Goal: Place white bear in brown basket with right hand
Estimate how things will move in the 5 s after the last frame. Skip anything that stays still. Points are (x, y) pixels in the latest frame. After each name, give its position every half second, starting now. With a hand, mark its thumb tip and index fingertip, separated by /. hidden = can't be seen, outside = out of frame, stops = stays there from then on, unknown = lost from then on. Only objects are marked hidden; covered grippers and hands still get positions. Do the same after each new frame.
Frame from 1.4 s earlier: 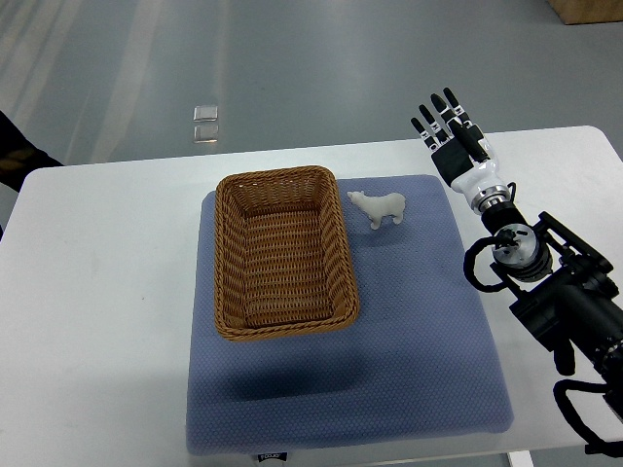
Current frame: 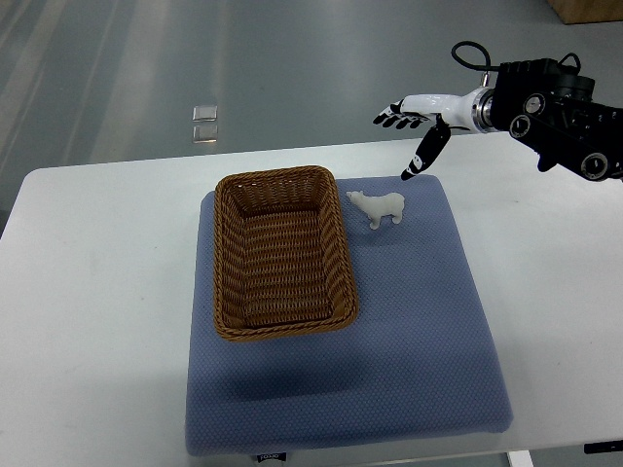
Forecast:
white toy bear: (378, 208) (378, 208) (378, 208) (378, 208) (376, 190) (362, 65) (279, 115) (242, 204) (267, 222) (272, 239) (273, 239)
right robot hand: (405, 176)/(376, 122) (389, 201)/(362, 151) (383, 215)/(361, 174) (379, 223)/(365, 193) (375, 203)/(365, 175) (360, 82)/(350, 43) (281, 131)/(267, 93) (245, 220)/(231, 188) (270, 237)/(254, 206) (280, 252)/(255, 218) (265, 178)/(249, 123)

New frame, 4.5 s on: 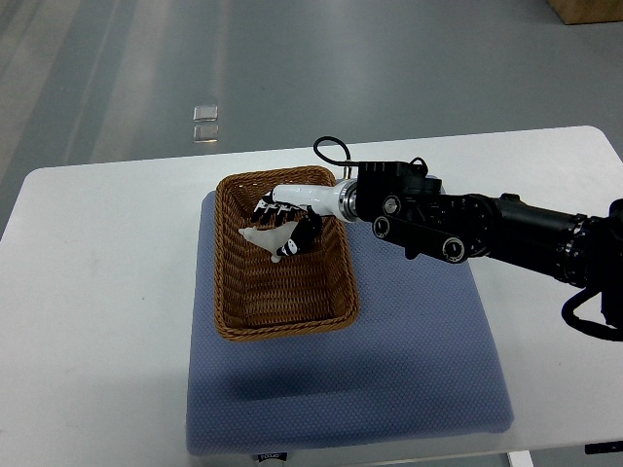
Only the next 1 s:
right robot hand: (280, 252)/(255, 218) (264, 177)/(249, 122) (355, 107)/(349, 52)

